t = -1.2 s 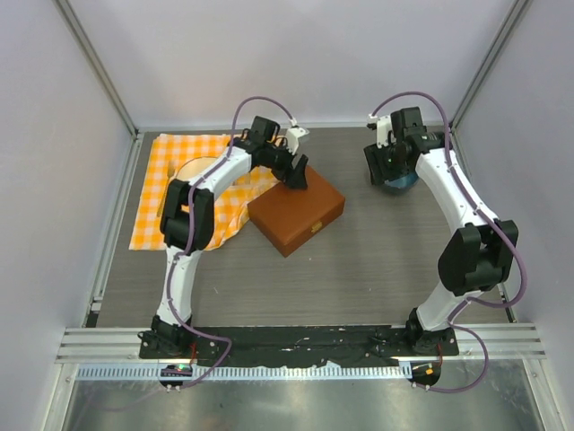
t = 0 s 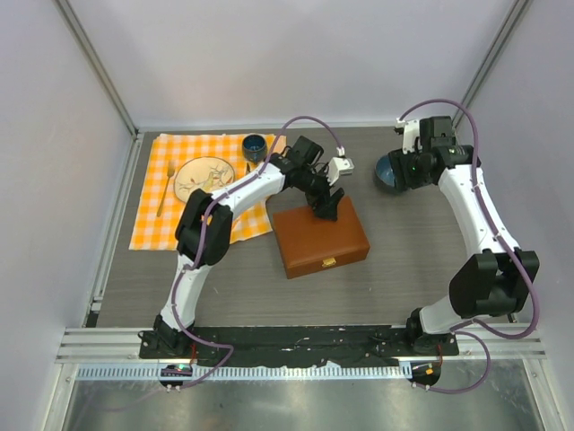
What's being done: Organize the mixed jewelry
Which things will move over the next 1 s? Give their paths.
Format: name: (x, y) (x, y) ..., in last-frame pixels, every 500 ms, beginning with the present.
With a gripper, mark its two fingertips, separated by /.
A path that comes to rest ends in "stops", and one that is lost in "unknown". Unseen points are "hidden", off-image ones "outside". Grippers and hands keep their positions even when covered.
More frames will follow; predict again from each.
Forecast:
robot's left gripper: (330, 202)/(337, 219) (299, 144)/(316, 159) (220, 132)/(248, 140)
robot's right gripper: (397, 187)/(415, 182) (397, 180)/(421, 175) (412, 153)/(439, 152)

